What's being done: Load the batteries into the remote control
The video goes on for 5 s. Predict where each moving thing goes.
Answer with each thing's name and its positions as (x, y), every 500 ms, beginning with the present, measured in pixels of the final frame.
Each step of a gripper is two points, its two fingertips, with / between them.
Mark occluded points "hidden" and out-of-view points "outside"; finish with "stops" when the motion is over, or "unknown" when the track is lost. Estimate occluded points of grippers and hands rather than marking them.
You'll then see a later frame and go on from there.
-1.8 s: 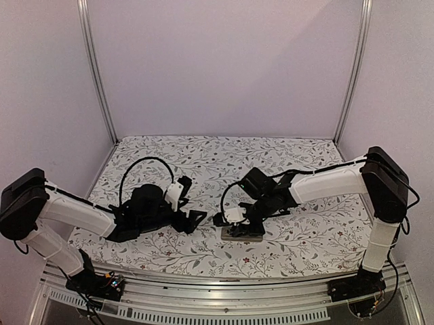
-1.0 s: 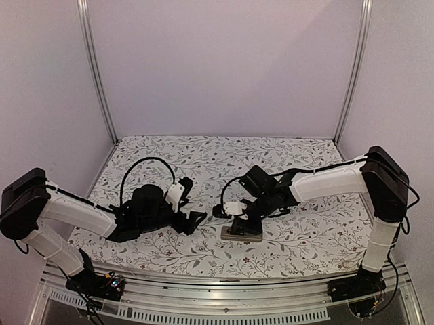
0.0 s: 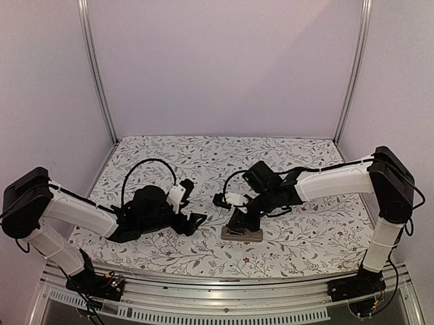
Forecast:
robot's left gripper: (188, 203)/(206, 217) (188, 203)/(206, 217) (188, 204)/(205, 218) (193, 209)/(209, 225) (194, 208)/(209, 224) (194, 208)/(210, 225) (194, 209)/(210, 225) (194, 208)/(210, 225) (194, 209)/(210, 225) (195, 205)/(211, 222) (192, 198)/(209, 216)
robot's right gripper: (230, 227)/(230, 225) (231, 232)/(231, 231) (234, 233)/(234, 231) (235, 235)/(236, 231) (235, 236)/(235, 232) (235, 235)/(236, 232) (236, 235)/(236, 233) (235, 234)/(235, 233) (234, 234)/(234, 233) (233, 235)/(234, 232) (227, 231)/(228, 221)

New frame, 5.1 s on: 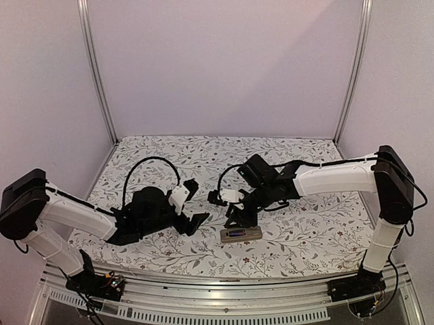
robot's left gripper: (191, 197)/(208, 215) (207, 214)/(218, 232) (224, 225)/(230, 248) (224, 229)/(229, 247) (224, 230)/(229, 247) (226, 221)/(232, 237) (231, 226)/(233, 232) (232, 230)/(234, 235) (234, 233)/(235, 237) (234, 229)/(236, 237) (232, 232)/(233, 235)
robot's right gripper: (226, 227)/(227, 217) (236, 192)/(242, 189) (244, 220)/(250, 220) (242, 228)/(248, 228) (242, 228)/(248, 228) (242, 232)/(247, 231) stops

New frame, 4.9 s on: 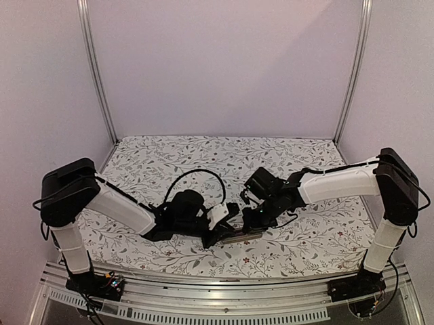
robot's left gripper: (233, 230)/(234, 234) (233, 233)/(234, 234) (236, 234)/(237, 234) (236, 233)/(236, 233) (236, 232)/(236, 232) (229, 226)/(229, 226) (209, 213)/(218, 229) (206, 229)/(214, 247) (210, 228)/(216, 246) stops
robot's right gripper: (243, 231)/(245, 231) (243, 231)/(244, 231) (242, 233)/(243, 233) (244, 232)/(244, 232) (249, 219)/(250, 219) (248, 218)/(249, 218) (241, 226)/(241, 226) (236, 232)/(236, 232) (233, 232)/(234, 232) (232, 233)/(232, 233) (231, 227)/(231, 227)

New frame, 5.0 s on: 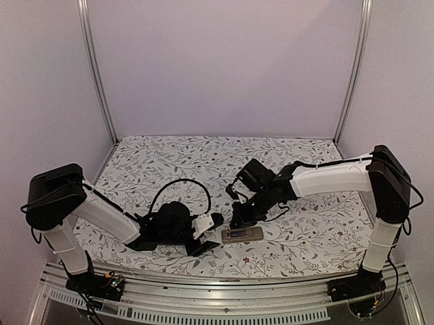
robot's left gripper: (212, 227)/(218, 245) (212, 228)/(218, 245) (229, 228)/(230, 231) (231, 232)/(232, 235) (235, 231)/(236, 233) (238, 238)/(238, 240) (231, 237)/(231, 238) (219, 224)/(223, 238) (208, 230)/(214, 247) (215, 238)/(218, 249) (218, 239)/(220, 248)
robot's right gripper: (231, 228)/(231, 228) (234, 235)/(235, 235) (237, 234)/(237, 234) (238, 232)/(239, 232) (238, 231)/(239, 231) (239, 231)/(239, 231) (238, 226)/(238, 226) (236, 207)/(243, 200) (234, 227)/(231, 214) (234, 236)/(231, 226) (234, 237)/(232, 228)

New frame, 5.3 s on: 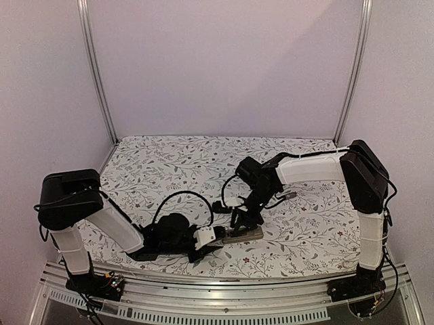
robot's left gripper: (218, 239)/(220, 248) (219, 239)/(222, 248) (220, 239)/(222, 247) (220, 238)/(222, 247) (220, 237)/(222, 246) (227, 233)/(229, 246) (232, 234)/(233, 245) (234, 235)/(235, 243) stops
robot's right gripper: (235, 235)/(232, 227) (235, 235)/(233, 228) (234, 235)/(232, 229) (234, 236)/(232, 231) (236, 236)/(234, 231) (235, 236)/(233, 230) (235, 236)/(233, 230) (236, 236)/(234, 230) (240, 231)/(239, 225) (239, 218)/(241, 214) (246, 222)/(247, 222)

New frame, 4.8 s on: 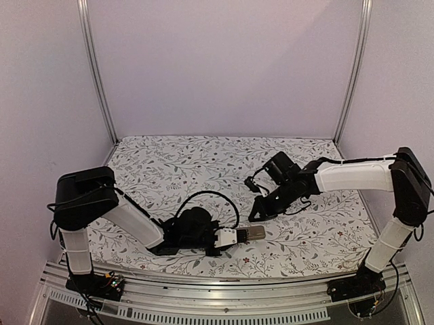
robot's left gripper: (237, 236)/(237, 242) (237, 236)/(237, 242) (237, 236)/(238, 242) (237, 235)/(238, 242) (233, 229)/(235, 236) stops
robot's right gripper: (250, 220)/(250, 220) (242, 233)/(242, 233) (242, 233)/(242, 233) (243, 231)/(243, 231) (243, 231)/(244, 231) (243, 231)/(243, 231) (243, 232)/(243, 232) (243, 232)/(243, 232) (243, 231)/(243, 231) (243, 233)/(244, 234) (240, 234)/(240, 234)

